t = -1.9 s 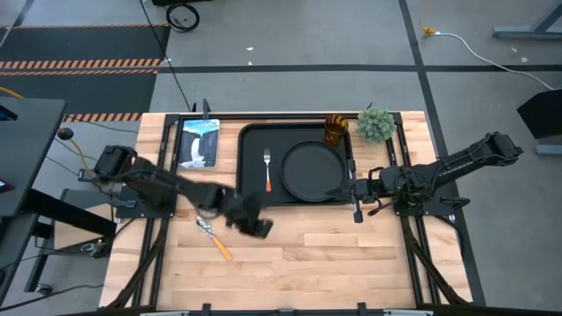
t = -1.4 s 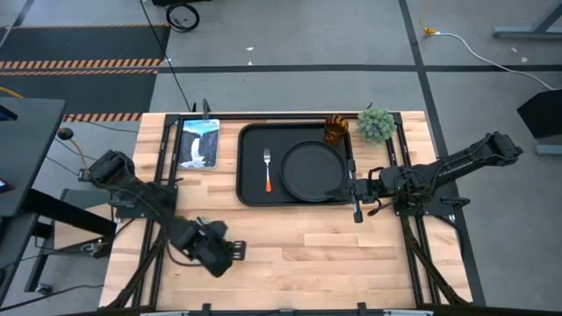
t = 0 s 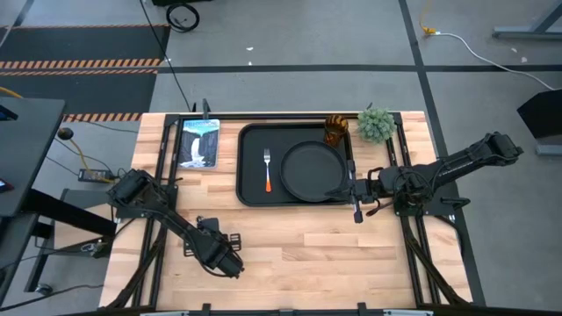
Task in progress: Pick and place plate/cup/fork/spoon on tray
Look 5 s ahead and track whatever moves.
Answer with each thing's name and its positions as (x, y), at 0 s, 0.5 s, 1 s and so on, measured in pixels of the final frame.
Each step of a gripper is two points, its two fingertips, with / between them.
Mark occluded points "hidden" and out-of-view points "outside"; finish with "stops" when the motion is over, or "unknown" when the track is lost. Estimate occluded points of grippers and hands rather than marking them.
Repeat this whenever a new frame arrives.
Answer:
spoon with orange handle: hidden (217, 237) (220, 236) (220, 236) (224, 229) (235, 211) (247, 193) (252, 177) (256, 167) stops
robot's left gripper: (210, 243)/(219, 242) (213, 245)/(219, 245) (213, 245)/(219, 246) (214, 246)/(220, 246) (216, 245)/(220, 245) (224, 228)/(227, 228) (243, 201)/(247, 202) (250, 184)/(254, 185) (254, 167)/(258, 168) (256, 171)/(259, 171) (257, 173)/(260, 173)

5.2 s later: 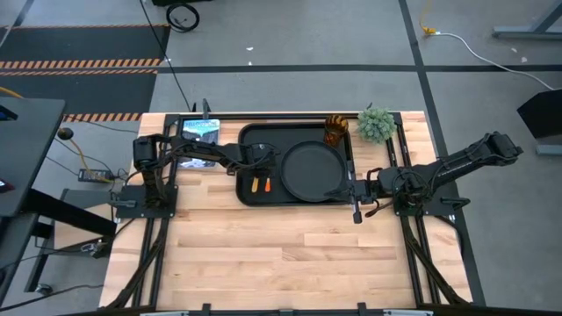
robot's left gripper: (256, 173)/(261, 173) (255, 172)/(262, 173) (262, 167)/(269, 170) (269, 166)/(274, 171) (267, 145)/(271, 152) (270, 118)/(273, 127) (270, 113)/(274, 123) (273, 122)/(275, 133) (264, 147)/(266, 156) (236, 183)/(233, 194) (220, 193)/(217, 203)
robot's right gripper: (326, 196)/(326, 195) (326, 196)/(326, 195) (328, 196)/(328, 196) (340, 174)/(340, 174) (348, 164)/(348, 164) (354, 142)/(354, 142) stops

